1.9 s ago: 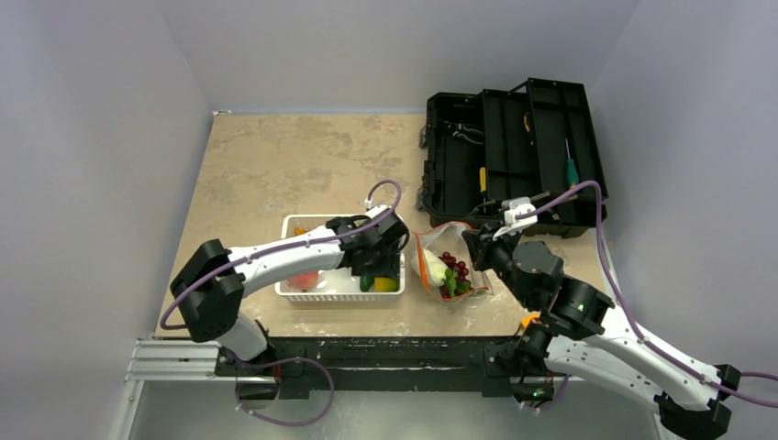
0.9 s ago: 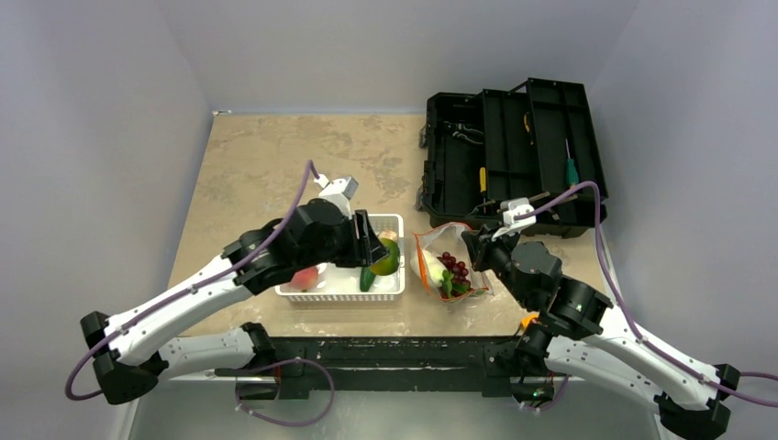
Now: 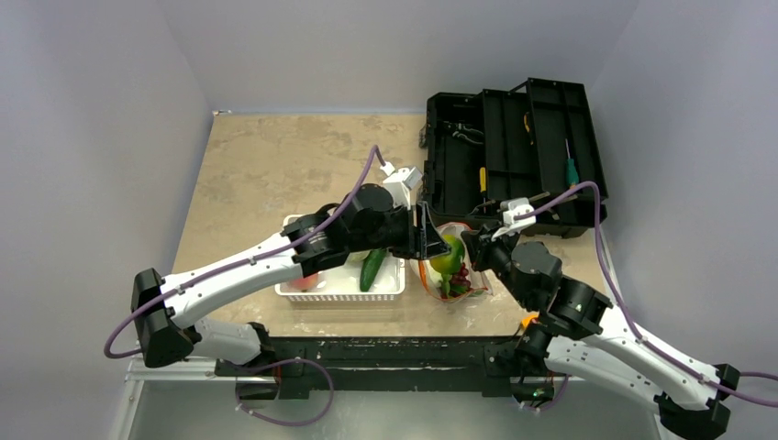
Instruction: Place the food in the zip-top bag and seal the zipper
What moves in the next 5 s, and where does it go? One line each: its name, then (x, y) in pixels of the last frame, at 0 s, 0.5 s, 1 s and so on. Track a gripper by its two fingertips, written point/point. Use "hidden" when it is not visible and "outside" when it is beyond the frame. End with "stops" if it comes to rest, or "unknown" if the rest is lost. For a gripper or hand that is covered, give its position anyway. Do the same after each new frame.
pink peach: (304, 277) (304, 277) (304, 277) (304, 277) (304, 277) (302, 277) (301, 277) (316, 269) (344, 255) (399, 260) (429, 249)
robot's left gripper: (435, 247)/(448, 249) (428, 242)/(456, 247) (374, 241)/(402, 247) (315, 256)/(351, 256) (298, 263)/(334, 262) (296, 264)/(331, 265) (288, 269)/(323, 271) (294, 271)/(318, 271) (319, 252)/(344, 251) (389, 254)/(406, 258) (424, 245)/(445, 252)

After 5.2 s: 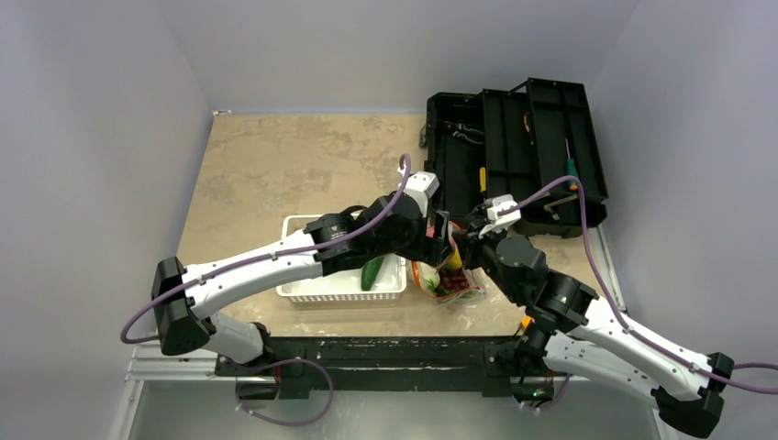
pink peach: (441, 243) (447, 263) (449, 272) (450, 268) stops
beige garlic bulb: hidden hidden (388, 238) (388, 238) (388, 238) (388, 238) (388, 239) (388, 239) (387, 236) (402, 241) (422, 249)
robot's left gripper: (422, 240)/(450, 249) (403, 232)/(437, 246) (361, 240)/(392, 253) (343, 256)/(373, 256) (355, 250)/(382, 245) (385, 232)/(400, 231) (380, 236)/(395, 237) (383, 240)/(395, 241) (378, 236)/(390, 237) (378, 243)/(387, 244) (414, 257)/(423, 262)

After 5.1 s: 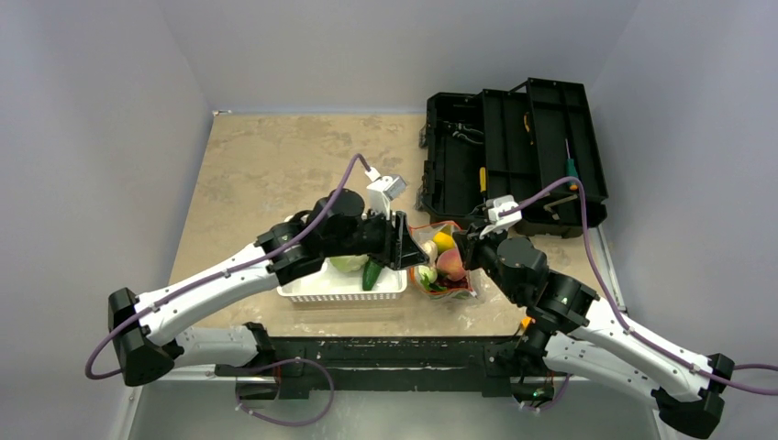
green cucumber: (374, 265) (374, 265) (374, 265) (374, 265) (374, 265) (374, 265) (374, 266) (374, 266) (374, 260) (377, 261) (400, 284)
robot's left gripper: (418, 254)/(427, 258) (420, 243)/(443, 251) (405, 238)/(430, 247) (358, 244)/(382, 249) (367, 251)/(381, 253) (380, 240)/(393, 245) (375, 246)/(389, 252) (374, 249)/(388, 254) (372, 248)/(381, 251) (374, 240)/(383, 242) (392, 268)/(397, 269)

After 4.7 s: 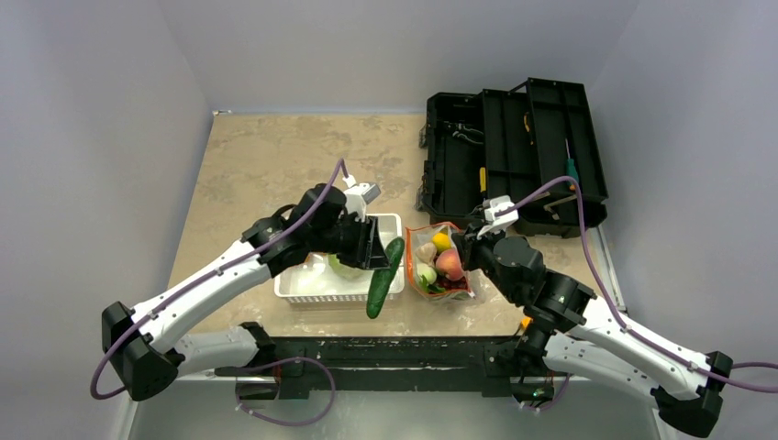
green cucumber: (384, 278) (414, 289) (440, 264) (436, 262) (428, 255) (430, 257) (431, 263) (433, 268) stops
robot's left gripper: (382, 262)/(389, 264) (413, 273)/(418, 272) (433, 254)/(438, 248) (422, 254)/(427, 247) (410, 244)/(416, 237) (413, 246)/(428, 231) (411, 247)/(428, 237) (353, 239)/(379, 241) (317, 255)/(348, 255) (312, 251)/(335, 247) (309, 259)/(322, 242)

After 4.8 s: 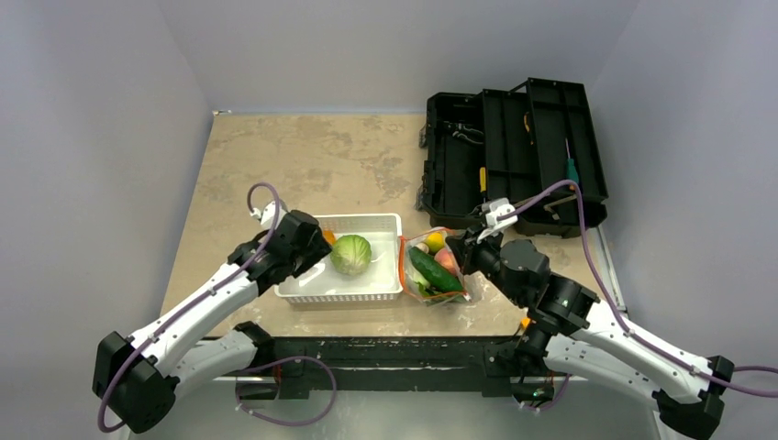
orange ginger root: (314, 246) (314, 246) (314, 243) (315, 240) (316, 239) (318, 234) (352, 234) (382, 252) (394, 256) (405, 260) (414, 258)
robot's left gripper: (311, 259)/(327, 246) (299, 266)/(305, 247) (303, 268)/(307, 242) (301, 255)/(303, 243) (301, 245)/(301, 245) (298, 242)/(298, 242) (327, 233)/(328, 233) (363, 241)/(363, 241) (385, 263)/(385, 263) (388, 252)/(388, 252) (394, 253)/(394, 253)
robot's right gripper: (447, 238)/(447, 238) (450, 238)/(450, 238) (449, 238)/(449, 238) (448, 238)/(448, 238) (448, 238)/(448, 238) (447, 238)/(447, 238) (443, 238)/(443, 238) (436, 235)/(436, 235) stops

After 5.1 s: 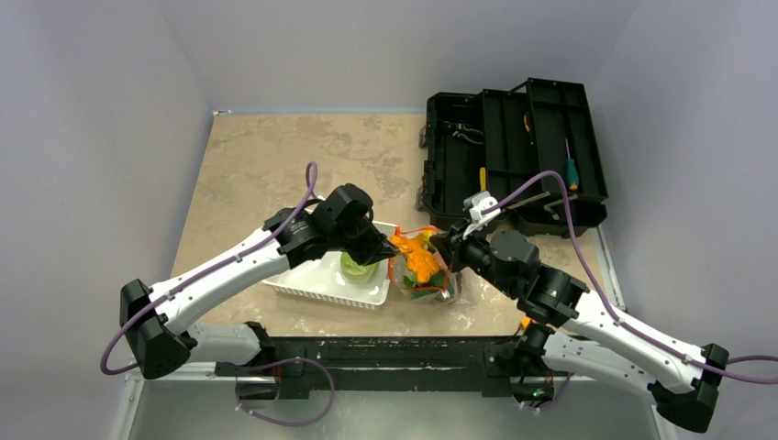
green cucumber: (423, 271) (421, 272) (422, 277) (422, 280) (423, 280) (421, 271) (429, 257) (427, 253) stops
orange ginger root: (417, 258) (428, 265) (429, 267) (432, 270) (433, 270) (436, 264) (440, 245) stops
white vegetable with green leaves: (415, 282) (413, 282) (413, 286) (415, 288) (418, 289) (420, 286) (418, 273) (415, 269) (413, 267) stops
robot's left gripper: (396, 252)/(396, 252) (404, 259)/(408, 253) (401, 255)/(415, 241) (388, 267)/(401, 265) (402, 284)/(406, 283) (408, 279)/(408, 279) (408, 254)/(408, 254) (403, 248)/(403, 248) (401, 246)/(401, 246) stops
robot's right gripper: (431, 237)/(431, 237) (431, 238)/(431, 238) (433, 237)/(433, 237) (434, 238)/(434, 238) (434, 238)/(434, 238) (434, 238)/(434, 238) (437, 244)/(450, 235) (451, 251)/(473, 241) (441, 286)/(467, 271) (441, 287)/(464, 274) (452, 272)/(459, 268)

